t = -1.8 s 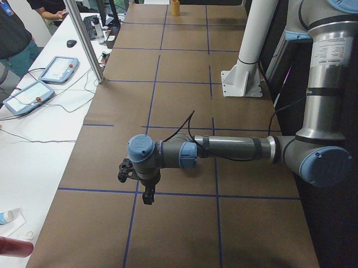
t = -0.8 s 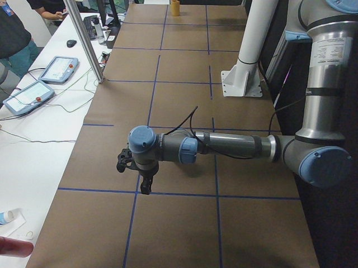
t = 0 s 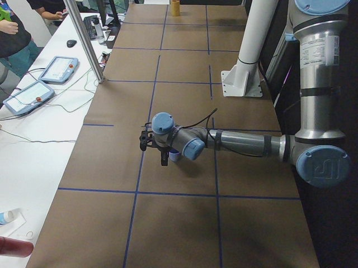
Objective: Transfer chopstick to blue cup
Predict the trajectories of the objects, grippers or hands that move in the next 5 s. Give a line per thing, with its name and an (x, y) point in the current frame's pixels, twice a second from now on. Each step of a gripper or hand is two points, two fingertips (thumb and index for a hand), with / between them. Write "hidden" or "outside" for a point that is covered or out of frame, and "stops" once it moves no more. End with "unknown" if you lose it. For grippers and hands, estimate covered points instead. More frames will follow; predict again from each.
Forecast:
blue cup: (175, 153) (175, 153) (175, 153) (174, 148) (173, 141) (172, 123) (172, 102) (171, 81) (172, 75) stops
robot's left gripper: (165, 163)/(167, 146) (170, 162)/(172, 146) (172, 164)/(173, 148) (173, 163)/(174, 151) (173, 151)/(173, 150) (166, 112)/(166, 111) (173, 79)/(173, 79) (172, 76)/(172, 76) (174, 78)/(174, 77) (174, 80)/(173, 72) (172, 72)/(171, 62)

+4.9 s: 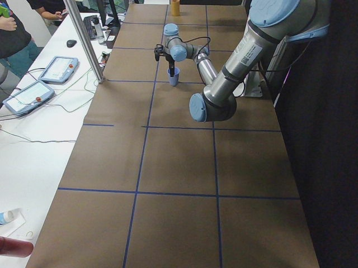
human hand on the left: (9, 17)/(15, 20) (10, 16)/(15, 19) (10, 16)/(16, 18) (11, 15)/(17, 17) (11, 15)/(17, 17) (12, 15)/(18, 17) (12, 13)/(18, 15) (10, 11)/(16, 13) (8, 9)/(13, 11) stops
robot's left gripper: (172, 75)/(171, 65) (169, 74)/(169, 63) (167, 87)/(169, 76) (165, 102)/(169, 90) (171, 106)/(175, 94) stops
robot's right gripper: outside outside outside outside outside (172, 0)/outside (172, 0)/outside outside outside outside outside

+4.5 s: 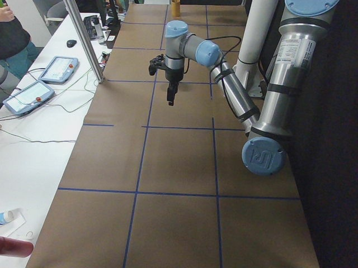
pink chopstick: hidden hidden hidden hidden hidden (158, 31) (161, 38) (165, 48) (168, 58) (168, 69) (168, 69)
robot's left gripper: (171, 105)/(175, 93) (171, 105)/(175, 93) (170, 108)/(174, 96) (165, 117)/(171, 106) (146, 143)/(155, 130) (129, 181)/(140, 165) (126, 188)/(138, 172) stops
robot's right gripper: outside outside outside outside (152, 4)/(152, 3) (154, 18)/(154, 17) (158, 36)/(159, 35) (162, 46)/(162, 45) (167, 51)/(167, 51) (170, 54)/(170, 49) (171, 43)/(172, 36)

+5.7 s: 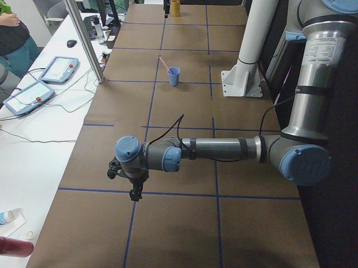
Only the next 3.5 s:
human hand on the left: (11, 14)/(17, 16) (11, 18)/(17, 20) (12, 23)/(19, 25) (14, 28)/(20, 30) (15, 32)/(22, 35) stops
robot's left gripper: (140, 197)/(147, 178) (150, 202)/(155, 182) (150, 198)/(154, 178) stops
robot's right gripper: (166, 18)/(165, 11) (165, 6)/(164, 0) outside (178, 1)/outside stops

